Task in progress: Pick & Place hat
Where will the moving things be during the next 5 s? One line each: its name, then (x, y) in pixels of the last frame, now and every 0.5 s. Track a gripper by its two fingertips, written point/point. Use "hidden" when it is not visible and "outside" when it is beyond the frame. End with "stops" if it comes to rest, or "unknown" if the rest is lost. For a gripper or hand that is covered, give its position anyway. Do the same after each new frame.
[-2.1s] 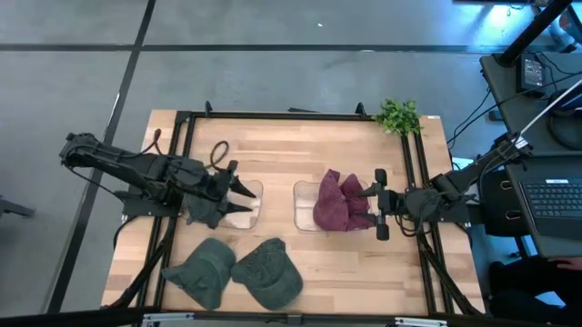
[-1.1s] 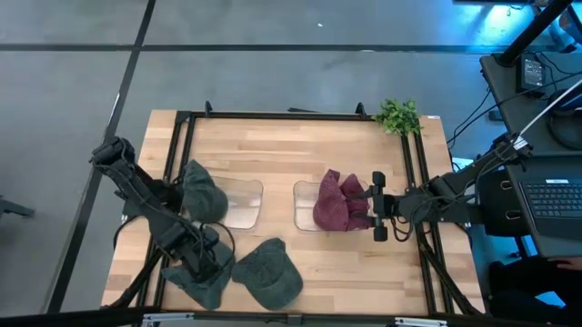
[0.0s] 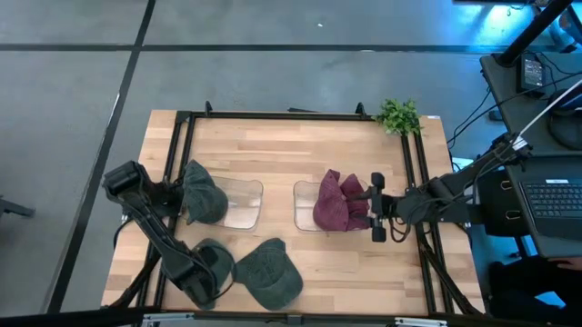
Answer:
dark green baseball cap: (202, 273) (198, 274) (201, 275) (217, 272) (245, 259) (263, 239) (269, 207) (274, 180) (275, 174) (275, 169) (274, 178)
dark green baseball cap: (269, 274) (269, 274) (270, 275) (276, 275) (280, 276) stops
robot's left gripper: (187, 271)/(192, 280) (190, 269)/(193, 277) (192, 275)/(192, 275) (204, 272)/(204, 272) (230, 257)/(230, 257) (253, 230)/(253, 230) (266, 190)/(266, 190) (265, 174)/(265, 174) (266, 172)/(266, 172) (268, 178)/(267, 179) (261, 170)/(260, 178)
robot's right gripper: (348, 215)/(349, 201) (346, 217)/(346, 203) (346, 217)/(346, 203) (345, 217)/(345, 203) (345, 217)/(345, 203) (341, 218)/(341, 203) (329, 187)/(333, 175) (302, 192)/(306, 180) (291, 193)/(294, 182) (292, 190)/(292, 190) (301, 194)/(301, 194)

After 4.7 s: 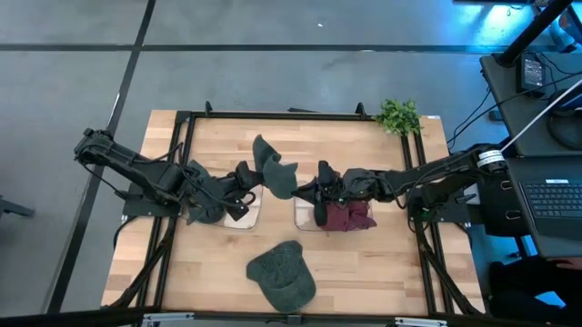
dark green baseball cap: (275, 169) (274, 184) (274, 192) (274, 186) (274, 181) (274, 181) (276, 183) (283, 192) (271, 193) (254, 193) (236, 193)
robot's left gripper: (268, 177)/(266, 179) (257, 171)/(256, 182) (256, 185)/(252, 196) (255, 184)/(252, 195) (261, 190)/(257, 201) (265, 186)/(262, 197) (265, 189)/(263, 195) (265, 181)/(264, 182) (248, 157)/(248, 158) (238, 168)/(238, 168) (228, 177)/(229, 178)
robot's right gripper: (292, 190)/(292, 190) (310, 206)/(310, 206) (313, 205)/(313, 205) (313, 201)/(313, 201) (311, 197)/(311, 197) (312, 198)/(312, 197) (312, 197)/(312, 197) (313, 205)/(312, 202) (320, 186)/(321, 173) (325, 187)/(325, 173) (327, 188)/(328, 174)

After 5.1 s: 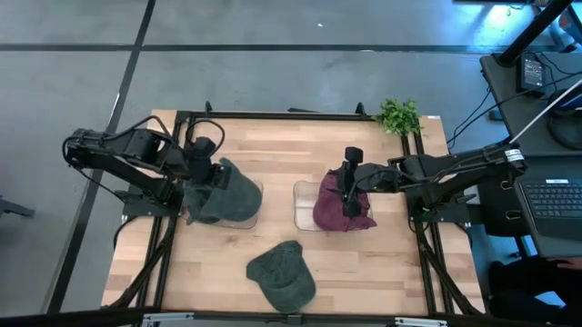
dark green baseball cap: (233, 193) (220, 193) (217, 195) stops
robot's left gripper: (228, 178)/(229, 179) (224, 176)/(225, 177) (220, 184)/(222, 184) (216, 184)/(219, 185) (212, 183)/(220, 186) (203, 170)/(214, 174) (228, 159)/(235, 168) (271, 208)/(271, 221) (285, 234)/(286, 247) (276, 245)/(276, 256) (275, 246)/(276, 257)
robot's right gripper: (327, 188)/(328, 174) (327, 188)/(328, 174) (328, 188)/(329, 175) (331, 193)/(331, 179) (331, 192)/(331, 179) (330, 193)/(331, 179) (317, 209)/(315, 196) (314, 203)/(315, 189) (316, 211)/(316, 197) (317, 216)/(318, 202) (317, 216)/(318, 202)

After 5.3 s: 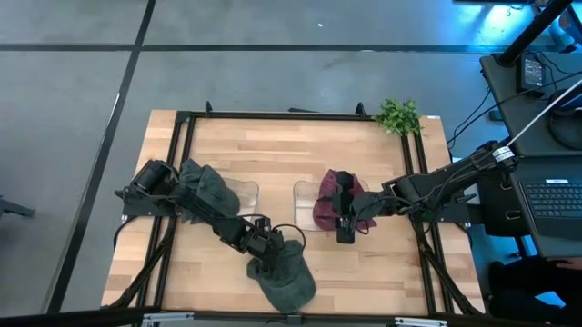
dark green baseball cap: (283, 276) (282, 275) (275, 242) (247, 209) (231, 197) (224, 199) (224, 200) (229, 200) stops
robot's left gripper: (275, 248)/(275, 256) (274, 252)/(275, 254) (277, 236)/(277, 238) (238, 193)/(237, 195) (223, 182)/(223, 184) (229, 189)/(230, 191) (232, 193)/(233, 196) (233, 189)/(235, 191) (222, 184)/(225, 188) (219, 179)/(225, 186) (206, 146)/(214, 156)

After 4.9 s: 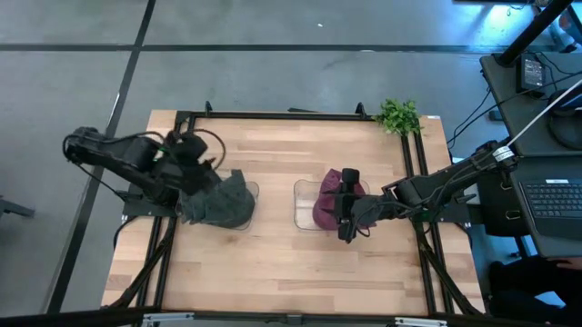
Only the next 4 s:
robot's left gripper: (208, 151)/(216, 160) (205, 149)/(212, 158) (210, 155)/(213, 166) (220, 165)/(220, 177) (223, 158)/(224, 170) (225, 154)/(228, 164) stops
robot's right gripper: (322, 208)/(323, 194) (325, 205)/(325, 191) (328, 190)/(328, 176) (338, 171)/(340, 159) (343, 163)/(345, 152) (351, 164)/(354, 154) (354, 159)/(357, 149) (360, 157)/(364, 148) (369, 159)/(372, 149)

